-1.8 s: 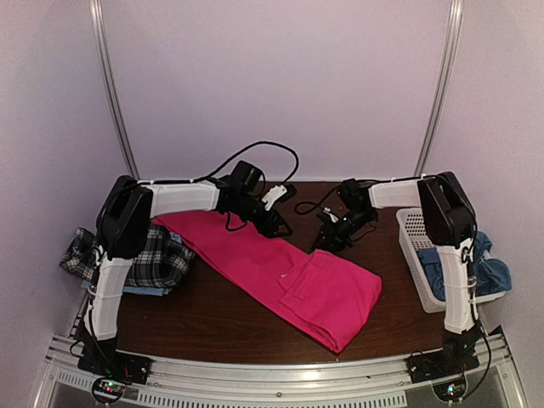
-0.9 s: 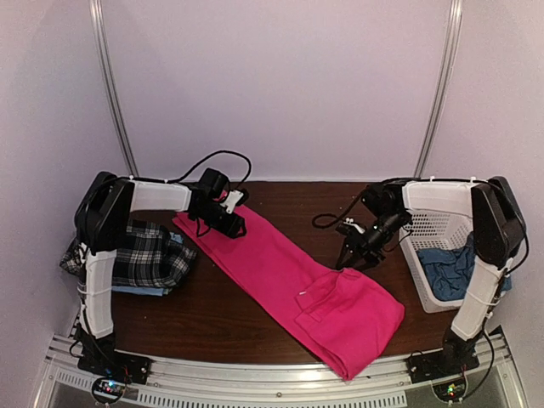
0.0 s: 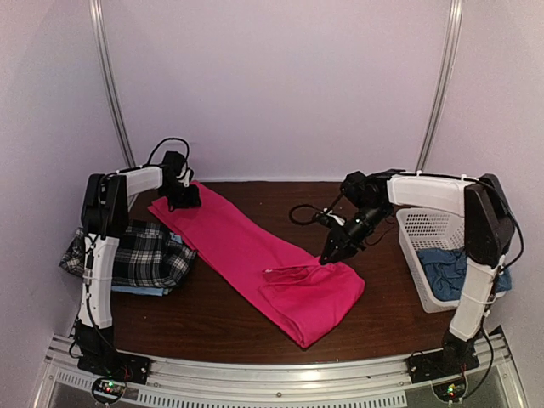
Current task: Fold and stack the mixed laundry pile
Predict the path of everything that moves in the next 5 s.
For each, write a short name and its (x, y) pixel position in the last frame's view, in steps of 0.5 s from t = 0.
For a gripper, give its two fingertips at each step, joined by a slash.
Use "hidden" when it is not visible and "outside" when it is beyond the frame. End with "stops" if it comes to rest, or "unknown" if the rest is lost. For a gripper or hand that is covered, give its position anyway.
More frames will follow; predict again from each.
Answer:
robot's left gripper: (189, 207)/(200, 206) (201, 207)/(214, 207) (266, 208)/(273, 217) (242, 202)/(253, 209) (235, 202)/(248, 207) (232, 216)/(249, 214) (238, 232)/(249, 231) (236, 244)/(236, 244) (240, 243)/(240, 243) stops
robot's right gripper: (322, 263)/(324, 264) (340, 303)/(349, 304) (321, 216)/(333, 222) (295, 240)/(303, 242) (282, 258)/(286, 258) (279, 267)/(283, 264) (278, 272)/(285, 265) (282, 248)/(294, 242) (269, 234)/(283, 234) (258, 230)/(277, 228) (260, 235)/(278, 227)

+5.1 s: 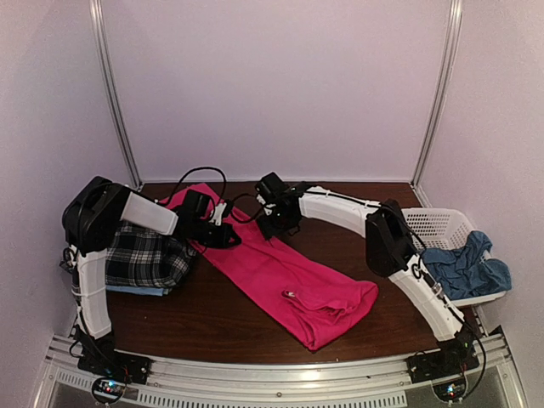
pink trousers: (269, 269) (269, 264) (269, 264) (269, 264) (270, 264) (272, 263) (272, 262) (274, 262) (276, 262) stops
robot's left gripper: (238, 241)/(239, 241) (235, 239)/(236, 239) (236, 238)/(237, 238) (236, 238)/(237, 238) (235, 237)/(237, 237) (233, 235)/(238, 234) (234, 229)/(242, 226) (218, 219)/(226, 215) (210, 224)/(219, 220) (202, 227)/(212, 223) (202, 216)/(212, 214)
robot's right gripper: (266, 232)/(284, 225) (304, 225)/(320, 218) (272, 229)/(292, 222) (281, 245)/(300, 235) (302, 251)/(320, 240) (330, 228)/(349, 222) (285, 223)/(292, 222) (295, 251)/(302, 249) (304, 253)/(308, 252) (328, 244)/(328, 244) (321, 234)/(334, 231)

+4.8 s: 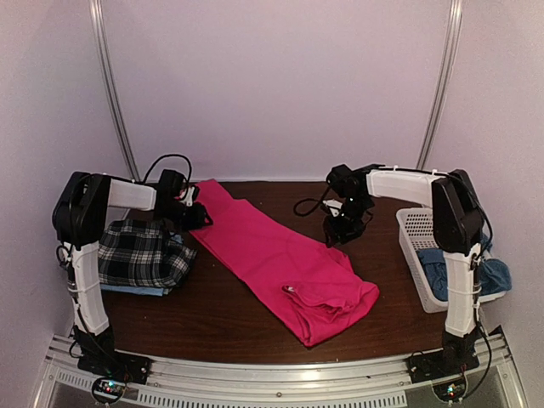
pink trousers: (280, 261) (276, 259) (285, 262) (291, 258) (296, 258) (299, 258) stops
robot's left gripper: (202, 225)/(212, 223) (200, 197)/(211, 197) (188, 232)/(196, 233) (176, 210)/(184, 207) (202, 207)/(209, 205) (176, 193)/(183, 189) (179, 200)/(186, 196) (184, 207)/(190, 203) (186, 205)/(191, 201) (189, 205)/(194, 200) (193, 201)/(195, 199)
robot's right gripper: (328, 246)/(341, 243) (287, 257)/(298, 254) (317, 281)/(327, 279) (329, 276)/(339, 275) (333, 278)/(344, 277) (322, 257)/(332, 255) (300, 258)/(308, 256) (300, 260)/(308, 257) (309, 272)/(316, 269) stops

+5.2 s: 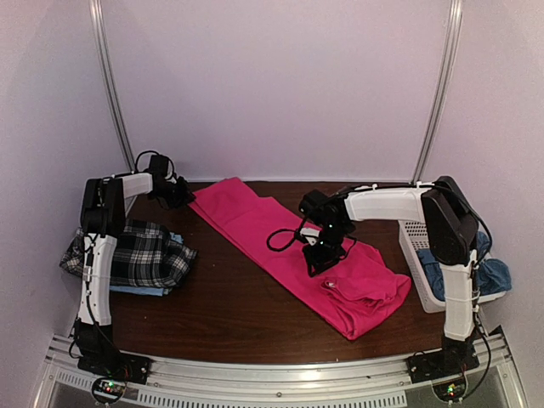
pink trousers: (302, 257) (303, 257) (303, 257) (302, 257) (302, 257) (292, 256) (270, 254) (263, 252) (263, 252) (264, 252) (246, 239)
robot's left gripper: (194, 200)/(196, 197) (199, 196)/(200, 196) (196, 190)/(196, 190) (190, 192)/(190, 192) (182, 180)/(195, 174) (211, 204)/(220, 205) (159, 222)/(169, 221) (150, 183)/(166, 180) (149, 207)/(164, 206) (165, 208)/(167, 208) (158, 186)/(159, 186)
robot's right gripper: (310, 275)/(317, 273) (312, 277)/(318, 275) (312, 277)/(318, 275) (312, 278)/(318, 275) (317, 281)/(321, 279) (308, 256)/(317, 253) (320, 257)/(333, 253) (315, 257)/(327, 255) (319, 270)/(331, 267) (322, 269)/(334, 267) (320, 254)/(333, 252)

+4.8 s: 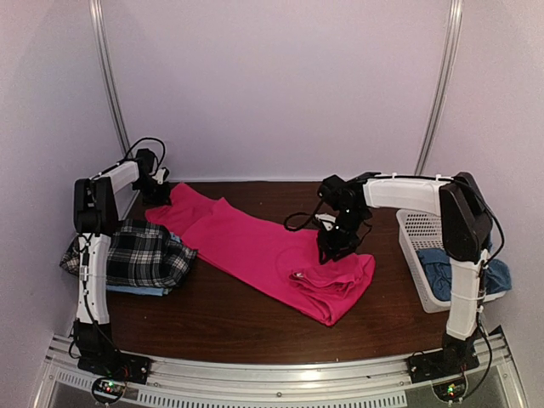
pink trousers: (264, 251) (219, 221) (237, 225) (240, 227) (251, 232) (262, 243) (261, 242) (260, 242) (268, 251) (271, 252) (273, 253)
robot's left gripper: (169, 204)/(170, 203) (136, 155)/(137, 155) (231, 170)/(232, 169) (212, 220)/(213, 220) (208, 221)/(209, 220) (207, 221)/(208, 220) (199, 210)/(200, 209) (248, 195)/(249, 195) (291, 237)/(292, 237) (314, 246)/(315, 247) (315, 245)/(316, 245)
robot's right gripper: (322, 262)/(334, 260) (319, 244)/(334, 243) (312, 226)/(328, 235) (278, 229)/(291, 242) (312, 248)/(312, 248) (347, 222)/(365, 219) (311, 277)/(323, 280) (331, 224)/(348, 233) (366, 227)/(382, 243) (370, 243)/(386, 256) (369, 258)/(380, 268)

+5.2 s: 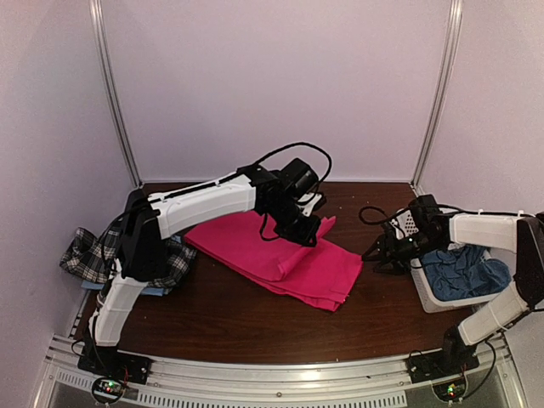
pink trousers: (274, 253) (274, 253) (275, 254) (276, 256) (277, 257) (276, 256) (269, 251) (267, 250) stops
robot's left gripper: (312, 245)/(314, 245) (312, 244)/(314, 244) (322, 241)/(324, 241) (329, 268)/(330, 269) (323, 275)/(335, 276) (250, 210)/(266, 208) (198, 215)/(211, 215) (200, 221)/(204, 221) (204, 221)/(206, 220) (194, 221)/(202, 220) (203, 221)/(203, 221)
robot's right gripper: (361, 259)/(372, 270) (347, 277)/(354, 284) (345, 279)/(350, 283) (344, 271)/(352, 279) (344, 264)/(358, 281) (338, 264)/(354, 281) (334, 263)/(345, 274) (333, 265)/(342, 271) (330, 264)/(338, 269) stops

